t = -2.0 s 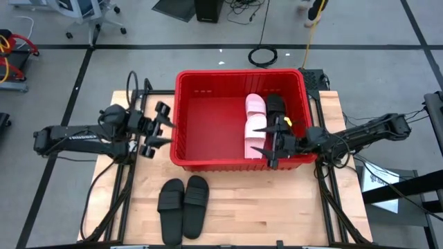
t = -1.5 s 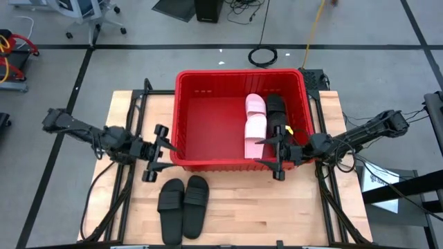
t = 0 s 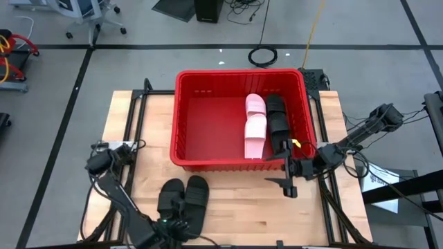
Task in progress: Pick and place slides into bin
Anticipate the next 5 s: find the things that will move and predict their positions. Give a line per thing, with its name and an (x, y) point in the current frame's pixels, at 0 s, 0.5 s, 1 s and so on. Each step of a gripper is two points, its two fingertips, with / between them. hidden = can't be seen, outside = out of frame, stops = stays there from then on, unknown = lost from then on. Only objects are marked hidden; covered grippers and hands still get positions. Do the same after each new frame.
black slide sandal: (196, 207) (196, 207) (196, 206) (197, 203) (198, 202) (199, 203) (203, 211) (207, 222) (210, 235) (211, 238) (209, 221)
left gripper: (174, 199)/(187, 204) (178, 195)/(193, 207) (186, 188)/(197, 200) (194, 187)/(202, 197) (197, 187)/(203, 195) (199, 190)/(204, 195) (203, 198)/(207, 203) (208, 208)/(211, 213) (210, 221)/(213, 226) (210, 225)/(212, 230) (209, 209)/(211, 215)
right gripper: (265, 159)/(264, 178) (264, 160)/(264, 179) (261, 163)/(262, 181) (261, 164)/(261, 183) (259, 166)/(260, 184) stops

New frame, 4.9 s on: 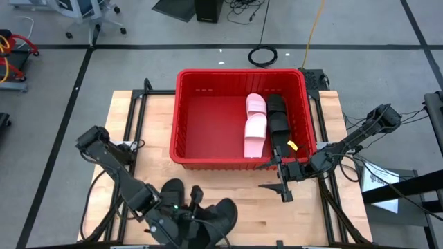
black slide sandal: (210, 229) (206, 191) (213, 144) (221, 116) (231, 109) (234, 108) (233, 109) (233, 112) stops
left gripper: (210, 216)/(212, 222) (208, 179)/(209, 185) (216, 133)/(217, 138) (223, 106)/(224, 111) (231, 101)/(233, 106) (234, 100)/(236, 105) (233, 101)/(234, 106) (233, 103)/(235, 108) stops
right gripper: (257, 168)/(258, 186) (257, 168)/(258, 186) (254, 158)/(255, 176) (264, 130)/(259, 143) (275, 109)/(268, 136) (281, 100)/(273, 138) stops

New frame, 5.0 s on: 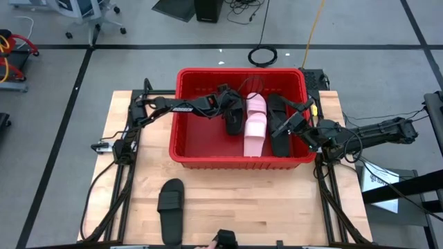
left gripper: (235, 105)/(236, 110) (235, 100)/(236, 105) (235, 104)/(236, 109) (234, 104)/(236, 109) (234, 103)/(236, 109) (234, 103)/(237, 114) (232, 98)/(236, 113) (228, 101)/(233, 118) (221, 122)/(225, 139) (209, 158)/(212, 175) (189, 193)/(192, 212)
right gripper: (280, 97)/(271, 136) (280, 99)/(271, 138) (279, 99)/(271, 138) (279, 99)/(271, 138) (279, 99)/(271, 138) (279, 99)/(271, 138) (279, 99)/(271, 138) (277, 103)/(272, 141) (274, 109)/(268, 135) (272, 116)/(264, 129) (271, 120)/(264, 133)

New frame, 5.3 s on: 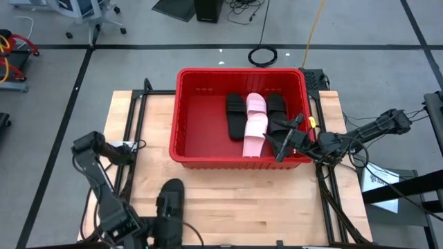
black slide sandal: (171, 211) (172, 210) (173, 209) (174, 208) (173, 205) (173, 205) (173, 205) (177, 209) (182, 213) (190, 219) (200, 216)
left gripper: (173, 210)/(179, 227) (171, 203)/(179, 218) (168, 197)/(179, 209) (166, 193)/(178, 203) (168, 192)/(176, 199) (169, 193)/(175, 197) (170, 193)/(174, 197) (175, 196)/(179, 200) (180, 199)/(184, 203) (189, 204)/(193, 208) (198, 201)/(202, 206)

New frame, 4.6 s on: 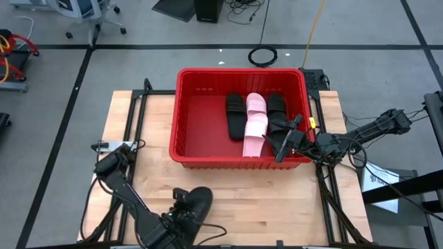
black slide sandal: (192, 221) (202, 215) (195, 176) (196, 127) (212, 94) (221, 101) (228, 109) (231, 116) (235, 132) stops
left gripper: (191, 205)/(195, 209) (200, 200)/(204, 205) (192, 163)/(195, 168) (195, 115)/(197, 120) (211, 82)/(213, 88) (220, 90)/(222, 95) (228, 100)/(230, 105) (231, 107)/(233, 111) (235, 122)/(235, 127) stops
right gripper: (269, 121)/(262, 135) (269, 122)/(261, 136) (269, 122)/(261, 136) (269, 122)/(261, 136) (274, 116)/(267, 128) (282, 100)/(271, 131) (287, 93)/(273, 127) (286, 91)/(272, 127) (284, 91)/(271, 127) stops

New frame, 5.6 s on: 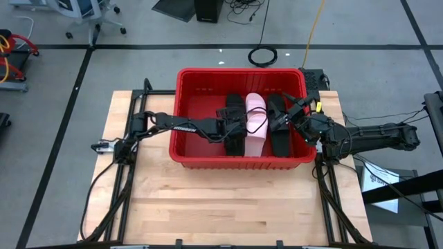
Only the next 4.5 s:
black slide sandal: (235, 133) (235, 133) (235, 133) (235, 133) (232, 133) (227, 133) (222, 132) stops
left gripper: (235, 122)/(236, 132) (234, 121)/(237, 134) (234, 121)/(237, 137) (233, 120)/(237, 136) (227, 117)/(232, 135) (220, 115)/(225, 134) (213, 112)/(219, 133) (216, 124)/(216, 135) (216, 129)/(215, 134) (216, 128)/(215, 132)
right gripper: (282, 93)/(270, 127) (282, 93)/(269, 127) (281, 93)/(269, 127) (281, 93)/(269, 127) (279, 98)/(270, 133) (277, 103)/(272, 140) (275, 109)/(273, 147) (274, 109)/(273, 149) (276, 105)/(272, 143) (278, 101)/(271, 138)

